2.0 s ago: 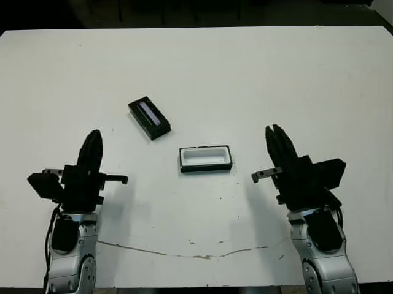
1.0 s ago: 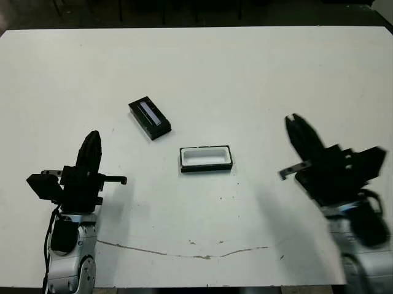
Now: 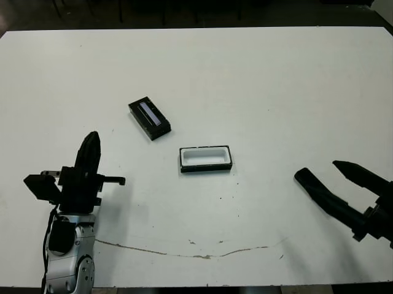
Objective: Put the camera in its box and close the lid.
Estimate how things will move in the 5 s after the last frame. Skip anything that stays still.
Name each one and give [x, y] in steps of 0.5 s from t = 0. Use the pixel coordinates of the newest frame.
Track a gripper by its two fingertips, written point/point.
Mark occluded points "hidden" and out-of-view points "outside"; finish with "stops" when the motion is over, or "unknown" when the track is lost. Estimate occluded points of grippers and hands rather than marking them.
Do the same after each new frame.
black camera: [317, 190] [317, 190] [317, 190] [317, 190] [317, 190] [316, 191] [308, 192] stops
left gripper: [92, 132]/[96, 132] [93, 132]/[98, 132] [93, 132]/[97, 132] [92, 133]/[96, 133] [91, 134]/[96, 134] [92, 135]/[96, 135] [92, 137]/[96, 137] [93, 137]/[97, 137] [94, 138]/[98, 138] stops
right gripper: [305, 183]/[333, 162] [306, 192]/[340, 168] [304, 195]/[339, 173] [303, 202]/[338, 183] [301, 205]/[334, 189] [308, 200]/[327, 190] [316, 199]/[320, 195] [314, 189]/[324, 185] [313, 179]/[328, 176] [311, 169]/[332, 166] [300, 177]/[331, 172]

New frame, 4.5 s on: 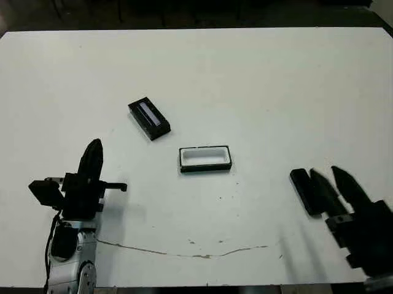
black camera: [308, 192] [308, 192] [308, 192] [308, 192] [308, 192] [309, 193] [311, 193] [311, 194] [313, 194] [299, 140] [276, 118]
right gripper: [311, 169]/[332, 166] [300, 177]/[331, 172] [288, 184]/[329, 178] [277, 192]/[327, 184] [281, 197]/[330, 192] [287, 198]/[331, 195] [294, 197]/[332, 196] [303, 198]/[327, 195] [308, 198]/[327, 195] [298, 147]/[314, 141] [279, 125]/[287, 115]

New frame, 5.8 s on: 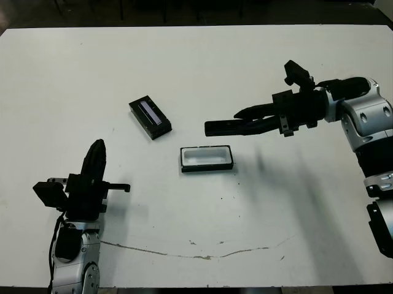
black camera: [231, 127] [222, 137] [218, 149] [213, 154] [204, 156] stops
right gripper: [241, 132]/[234, 116] [232, 140]/[224, 125] [229, 151]/[221, 137] [223, 156]/[216, 143] [213, 159]/[209, 146] [212, 157]/[207, 139] [219, 141]/[219, 107] [219, 129]/[232, 88] [208, 150]/[219, 129] [209, 154]/[213, 144] [211, 155]/[213, 149]

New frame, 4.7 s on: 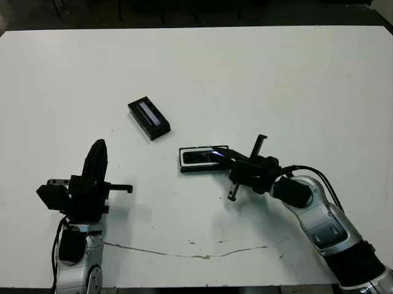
black box lid: [149, 118] [149, 118] [149, 118] [149, 118] [149, 118] [149, 118] [149, 118] [140, 119] [128, 119] stops
left gripper: [99, 140]/[104, 140] [99, 140]/[103, 140] [98, 85]/[103, 86] [137, 89]/[143, 90] [175, 94]/[183, 94] [176, 108]/[183, 109] [175, 118]/[181, 120] [157, 124]/[162, 125] [138, 130]/[143, 131] [128, 132]/[135, 134] [116, 120]/[127, 127]
right gripper: [210, 154]/[212, 147] [211, 156]/[214, 150] [257, 121]/[263, 115] [270, 119]/[276, 114] [282, 116]/[289, 113] [280, 123]/[286, 120] [279, 126]/[285, 123] [279, 128]/[285, 124] [279, 129]/[285, 125] [277, 131]/[283, 127] [276, 134]/[282, 130]

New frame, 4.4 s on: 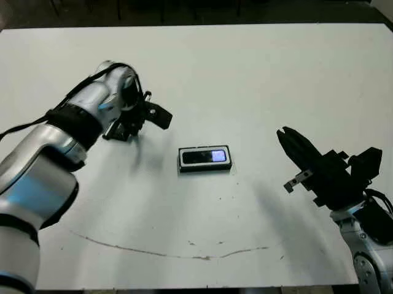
left gripper: [131, 134]/[136, 135] [119, 122]/[129, 129] [106, 110]/[121, 122] [102, 107]/[125, 116] [102, 105]/[131, 115] [104, 105]/[138, 113] [103, 104]/[138, 111] [103, 103]/[138, 111] [104, 114]/[138, 121] [109, 119]/[141, 129] [105, 119]/[134, 124]
right gripper: [278, 130]/[284, 127] [276, 134]/[282, 130] [275, 137]/[280, 133] [274, 139]/[280, 135] [274, 140]/[279, 137] [274, 140]/[279, 137] [276, 140]/[281, 137] [276, 139]/[282, 135] [276, 139]/[282, 136] [275, 135]/[281, 131] [276, 135]/[282, 132]

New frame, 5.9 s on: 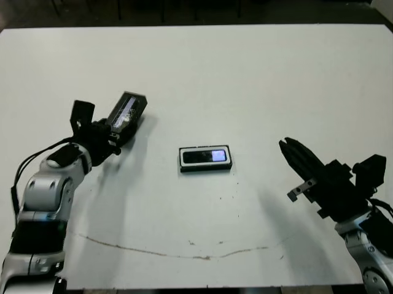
black box lid: [127, 114] [140, 97] [168, 126] [178, 133] [183, 145] [187, 150] [188, 152] [196, 155] [208, 156] [211, 157] [212, 157]
left gripper: [109, 119]/[138, 125] [120, 96]/[146, 117] [150, 116]/[165, 145] [161, 126]/[175, 152] [167, 135]/[179, 160] [171, 140]/[181, 165] [173, 143]/[183, 170] [181, 145]/[190, 174] [193, 144]/[201, 174] [196, 144]/[202, 173] [198, 143]/[202, 173]
right gripper: [280, 141]/[286, 138] [285, 146]/[290, 143] [287, 146]/[293, 143] [286, 147]/[291, 144] [286, 148]/[291, 145] [286, 149]/[291, 146] [285, 149]/[291, 146] [286, 148]/[292, 145] stops

